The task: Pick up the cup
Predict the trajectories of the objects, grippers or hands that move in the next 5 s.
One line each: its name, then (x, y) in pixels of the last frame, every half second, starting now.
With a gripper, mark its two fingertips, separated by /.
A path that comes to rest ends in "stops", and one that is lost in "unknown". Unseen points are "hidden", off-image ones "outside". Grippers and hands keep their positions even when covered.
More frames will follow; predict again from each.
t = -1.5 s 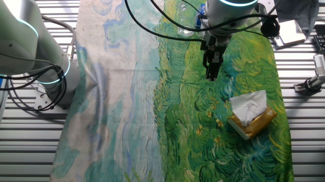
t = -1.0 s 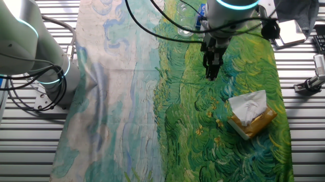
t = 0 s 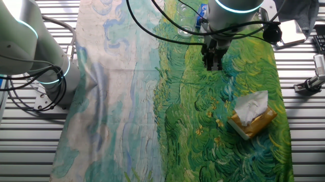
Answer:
gripper: (206, 66)/(206, 66) (207, 66)/(207, 66) (207, 71)/(207, 71) (207, 62)/(207, 62) (205, 47)/(205, 47) (204, 44)/(204, 44) (204, 44)/(204, 44) (204, 44)/(204, 44) (204, 43)/(204, 43) (199, 26)/(200, 27) (193, 13)/(198, 22)

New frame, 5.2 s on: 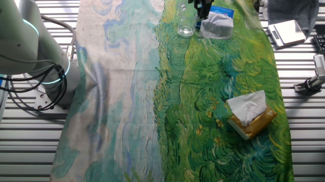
gripper: (192, 6)/(197, 19) (190, 0)/(198, 17) outside/(198, 16) outside/(197, 15) outside/(195, 15) outside/(195, 17) outside/(194, 17) outside/(194, 18) stops

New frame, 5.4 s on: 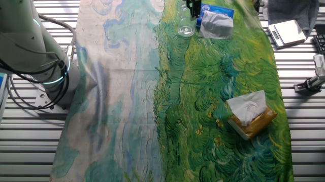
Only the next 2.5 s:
clear transparent cup: (186, 19) (187, 20) (190, 25) (193, 28) (191, 30) (189, 32)
gripper: (185, 1)/(192, 19) (186, 1)/(193, 20) (189, 7)/(198, 28) (192, 10)/(202, 33) (188, 13)/(200, 37) (187, 11)/(201, 35)

